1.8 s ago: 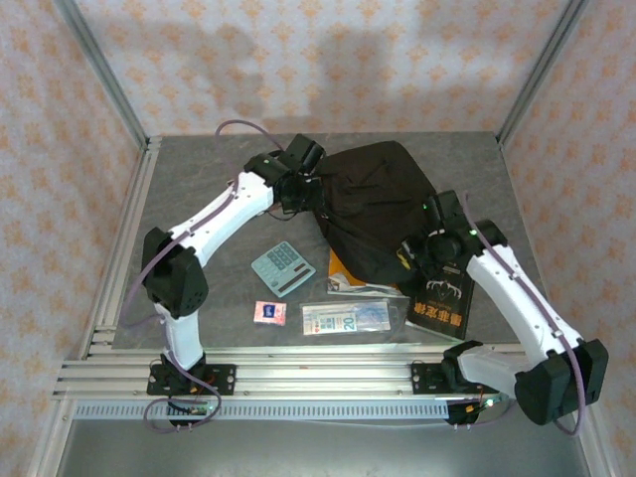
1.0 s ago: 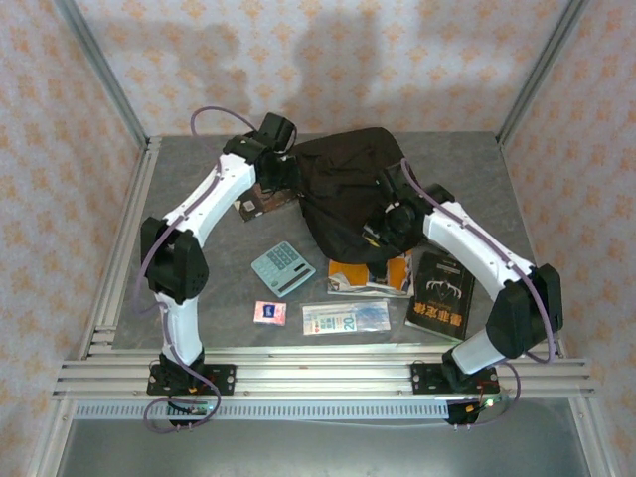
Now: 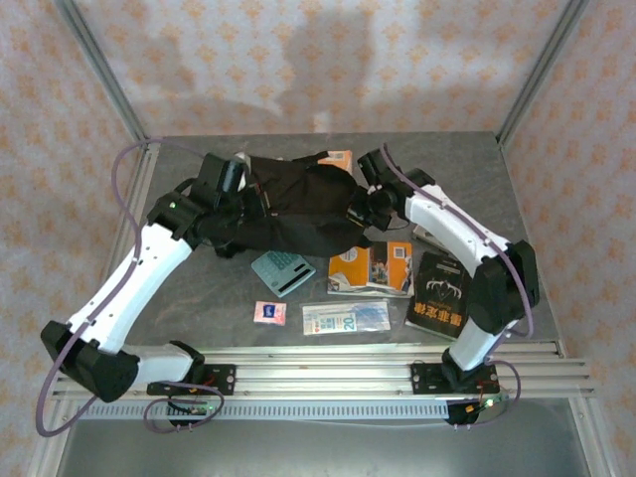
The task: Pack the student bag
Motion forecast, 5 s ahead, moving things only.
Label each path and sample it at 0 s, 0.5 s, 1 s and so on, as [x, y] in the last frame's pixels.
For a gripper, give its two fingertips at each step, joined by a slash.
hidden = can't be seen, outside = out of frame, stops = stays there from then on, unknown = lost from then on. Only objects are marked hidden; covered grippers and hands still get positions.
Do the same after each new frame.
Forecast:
black backpack: [287, 207] [282, 209] [281, 208] [281, 208] [281, 208] [281, 208] [278, 207] [279, 201] [283, 192] [280, 192] [279, 199]
robot's left gripper: [261, 200]/[261, 200] [251, 226]/[251, 226] [254, 229]/[254, 229] [230, 208]/[258, 202] [260, 189]/[289, 188] [281, 198]/[281, 198] [271, 172]/[271, 172] [276, 167]/[276, 167] [273, 157]/[273, 157] [277, 154]/[277, 154] [265, 174]/[275, 166]
robot's right gripper: [356, 219]/[356, 219] [348, 230]/[350, 231] [358, 218]/[358, 218] [358, 227]/[358, 227] [358, 227]/[358, 227] [359, 227]/[359, 227] [365, 226]/[365, 226] [367, 191]/[378, 200] [360, 175]/[360, 175] [349, 190]/[349, 190] [327, 166]/[327, 168]

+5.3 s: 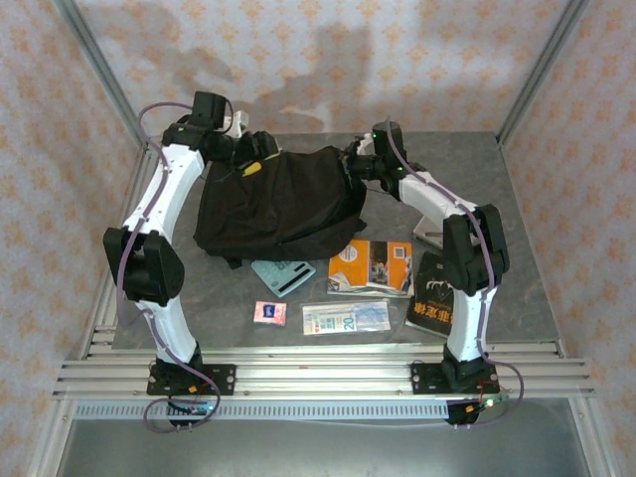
light blue calculator: [283, 268] [283, 268] [283, 268] [283, 268] [283, 268] [283, 268] [283, 268] [282, 268] [281, 267] [294, 264] [316, 259]
robot's left gripper: [260, 165]/[277, 153] [294, 174]/[318, 163] [298, 172]/[321, 160] [311, 168]/[318, 165] [307, 165]/[307, 165] [293, 160]/[293, 160] [286, 169]/[286, 169] [278, 175]/[278, 175] [276, 173]/[276, 173] [275, 174]/[275, 174] [270, 167]/[270, 167]
robot's right gripper: [319, 166]/[319, 167] [318, 173]/[318, 173] [310, 175]/[310, 175] [310, 176]/[310, 176] [331, 182]/[336, 188] [338, 259]/[353, 269] [304, 275]/[318, 291] [293, 277]/[296, 283] [295, 272]/[301, 283] [293, 275]/[294, 276] [323, 267]/[325, 269]

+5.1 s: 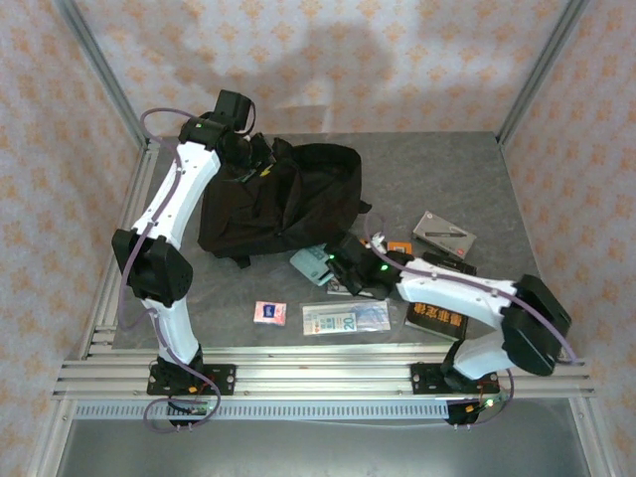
black backpack: [281, 199] [277, 206] [275, 212] [277, 213] [283, 216] [287, 216] [289, 215] stops
light blue calculator: [320, 258] [342, 232] [352, 211] [333, 209] [336, 221] hidden hidden hidden hidden hidden hidden
robot's left gripper: [269, 166]/[270, 166] [275, 152]/[275, 152] [278, 156]/[278, 156] [285, 156]/[285, 156] [285, 158]/[285, 158] [293, 156]/[293, 156] [296, 154]/[296, 154] [290, 151]/[290, 151] stops
robot's right gripper: [336, 264]/[337, 265] [380, 242]/[382, 243] [370, 201]/[372, 201] [345, 208]/[347, 208] [367, 223]/[369, 223] [328, 206]/[330, 207] [296, 215]/[297, 216] [299, 189]/[320, 198] [323, 220]/[343, 214] [293, 311]/[304, 284] [270, 318]/[282, 287]

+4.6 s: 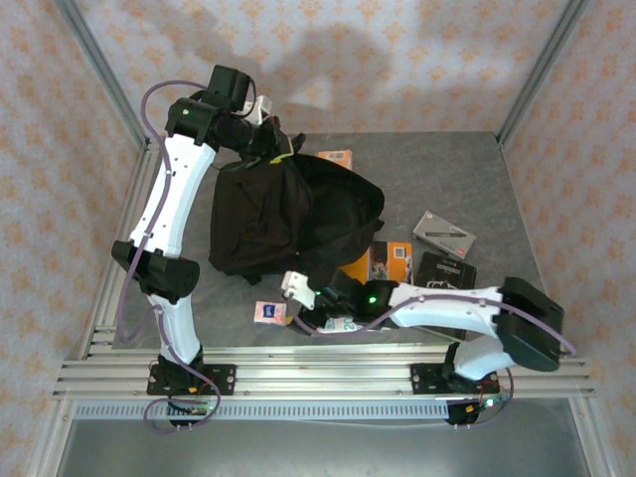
small pink tissue pack: [269, 313] [269, 313] [276, 297] [288, 271] [298, 246] [307, 222] hidden hidden hidden hidden hidden
robot's left gripper: [289, 153]/[289, 153] [287, 153]/[287, 153] [287, 155]/[287, 155] [286, 154]/[286, 154] [284, 153]/[284, 153] [284, 153]/[284, 153] [281, 154]/[281, 154] [307, 177]/[307, 177] [319, 198]/[340, 193] [304, 298]/[304, 298] [310, 309]/[310, 309]
robot's right gripper: [289, 317]/[299, 288] [268, 319]/[280, 289] [260, 321]/[266, 302] [269, 303]/[274, 292] [348, 203]/[358, 201] [322, 188]/[351, 189] [354, 188]/[393, 191] [394, 254]/[420, 260] [387, 302]/[411, 308] [377, 305]/[404, 309] [372, 309]/[403, 311]

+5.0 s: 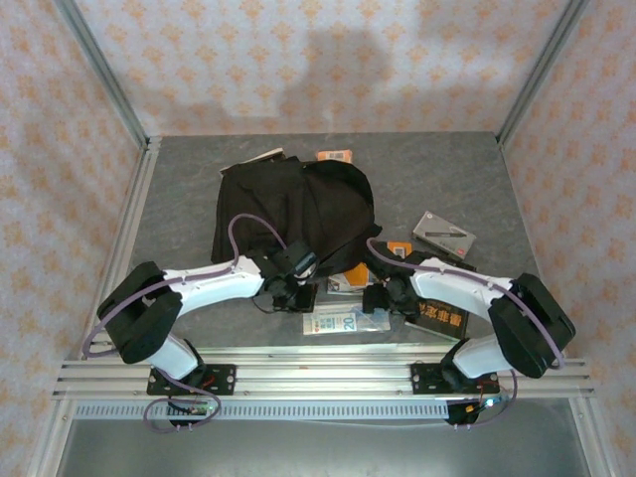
clear plastic stationery pouch: [346, 317] [347, 317] [347, 317] [346, 316] [344, 313] [342, 311] [347, 308] [352, 305] [365, 291] [405, 236] [402, 201]
robot's left gripper: [310, 309]/[310, 309] [305, 318]/[305, 318] [306, 318]/[306, 318] [304, 318]/[304, 318] [297, 318]/[297, 318] [291, 304]/[303, 304] [300, 213]/[328, 211] [276, 208]/[303, 204] [298, 211]/[298, 211] [291, 185]/[291, 185] [292, 183]/[292, 182]
robot's right gripper: [372, 309]/[402, 311] [367, 311]/[398, 312] [362, 310]/[392, 313] [361, 313]/[380, 317] [359, 312]/[365, 315] [366, 303]/[367, 303] [381, 297]/[383, 297] [382, 297]/[384, 298] [384, 289]/[385, 290] [428, 232]/[429, 232] [415, 201]/[416, 201]

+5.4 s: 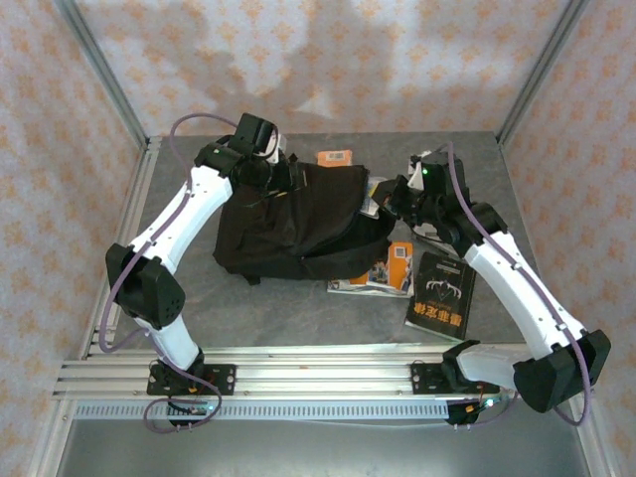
black backpack: [300, 221] [300, 222] [300, 223] [298, 225] [296, 227] [295, 228] [294, 230] [293, 234] [293, 237] stops
clear plastic stationery pouch: [367, 196] [360, 197] [354, 200] [355, 207] [351, 216] [333, 222] [314, 228] hidden hidden [310, 236] hidden
robot's left gripper: [291, 186]/[302, 183] [302, 169]/[328, 161] [337, 188]/[355, 185] [346, 188]/[346, 188] [299, 165]/[299, 165] [293, 169]/[293, 169] [286, 164]/[286, 164] [287, 181]/[287, 181] [293, 198]/[293, 198] [287, 209]/[287, 209] [306, 214]/[306, 214]
robot's right gripper: [373, 193]/[374, 194] [363, 197]/[363, 197] [364, 198]/[364, 199] [367, 202]/[368, 202] [375, 221]/[376, 221] [338, 218]/[339, 218] [298, 228]/[318, 237] [335, 213]/[361, 220] [381, 229]/[404, 236] [411, 217]/[449, 232] [436, 191]/[466, 209]

